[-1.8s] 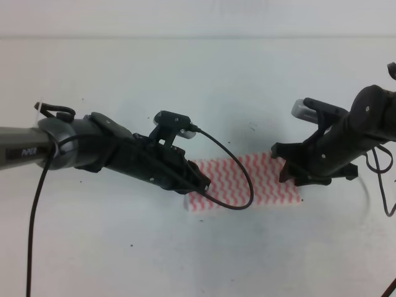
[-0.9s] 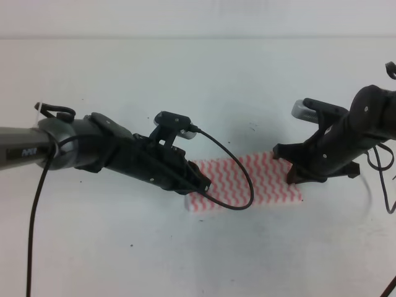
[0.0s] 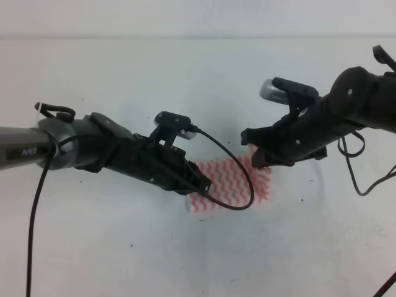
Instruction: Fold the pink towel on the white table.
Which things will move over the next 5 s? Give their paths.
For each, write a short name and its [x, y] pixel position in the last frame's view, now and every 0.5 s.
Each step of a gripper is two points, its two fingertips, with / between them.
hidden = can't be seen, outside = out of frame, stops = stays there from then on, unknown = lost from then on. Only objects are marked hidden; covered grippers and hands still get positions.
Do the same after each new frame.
pink zigzag towel: [230, 182] [230, 182] [230, 182] [230, 182] [230, 182] [226, 184] [221, 186] stops
robot's left gripper: [205, 190]/[205, 190] [207, 187]/[207, 187] [201, 206]/[201, 206] [194, 195]/[194, 195] [194, 195]/[194, 195] [195, 196]/[195, 196] [195, 196]/[195, 196] [196, 192]/[196, 192] [193, 182]/[193, 182] [195, 179]/[195, 179] [195, 183]/[195, 183]
robot's right gripper: [259, 162]/[260, 162] [254, 161]/[255, 161] [254, 161]/[255, 161] [255, 161]/[255, 162] [254, 163]/[254, 163] [240, 160]/[240, 160] [223, 164]/[224, 165] [219, 173]/[220, 173] stops

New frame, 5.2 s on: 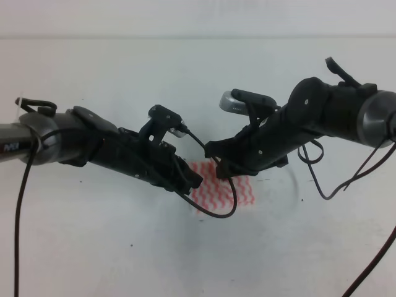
robot's left gripper: [196, 184]/[196, 184] [198, 183]/[198, 183] [198, 188]/[198, 188] [198, 188]/[198, 189] [198, 190]/[198, 190] [189, 184]/[189, 184] [192, 187]/[192, 187] [193, 193]/[193, 193] [193, 193]/[193, 194] [190, 192]/[190, 192] [178, 178]/[178, 178]
robot's right gripper: [219, 172]/[220, 172] [219, 172]/[220, 172] [217, 171]/[218, 172] [210, 168]/[211, 168] [204, 173]/[205, 173] [205, 173]/[206, 173] [206, 173]/[206, 173] [203, 172]/[204, 173] [200, 174]/[201, 174] [200, 177]/[200, 177] [199, 178]/[202, 179]

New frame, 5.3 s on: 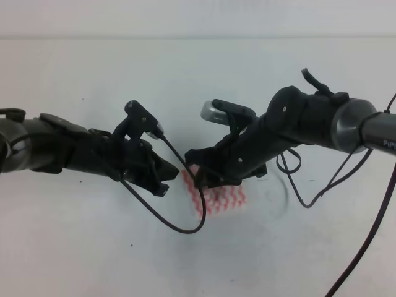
pink zigzag towel: [213, 189] [213, 190] [214, 190] [214, 190] [214, 190] [214, 190] [214, 190] [214, 189] [214, 189] [215, 189] [219, 195]
robot's left gripper: [173, 173]/[174, 173] [169, 156]/[169, 156] [171, 153]/[171, 153] [198, 153]/[198, 153] [207, 182]/[207, 182] [198, 191]/[198, 191] [188, 181]/[189, 181] [191, 178]/[191, 178] [219, 169]/[219, 169] [231, 185]/[231, 185] [239, 197]/[239, 197]
robot's right gripper: [193, 180]/[205, 183] [189, 190]/[204, 192] [194, 202]/[204, 203] [218, 187]/[223, 187] [225, 181]/[226, 181] [227, 190]/[227, 190] [228, 191]/[229, 191] [232, 196]/[233, 196] [246, 165]/[246, 165] [249, 160]/[249, 160] [249, 160]/[249, 160]

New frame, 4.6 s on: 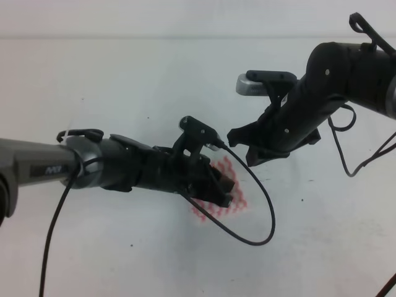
pink zigzag towel: [215, 189] [220, 196] [218, 196] [222, 200] stops
robot's left gripper: [233, 188]/[233, 188] [240, 195]/[240, 195] [234, 183]/[234, 184] [237, 192]/[237, 192] [238, 171]/[238, 171] [194, 133]/[194, 133] [107, 162]/[107, 162] [10, 235]/[10, 235] outside outside outside
robot's right gripper: [249, 160]/[249, 160] [249, 160]/[249, 160] [250, 158]/[250, 158] [250, 156]/[250, 156] [255, 144]/[255, 144] [295, 123]/[295, 123] [378, 160]/[379, 160] outside outside outside outside

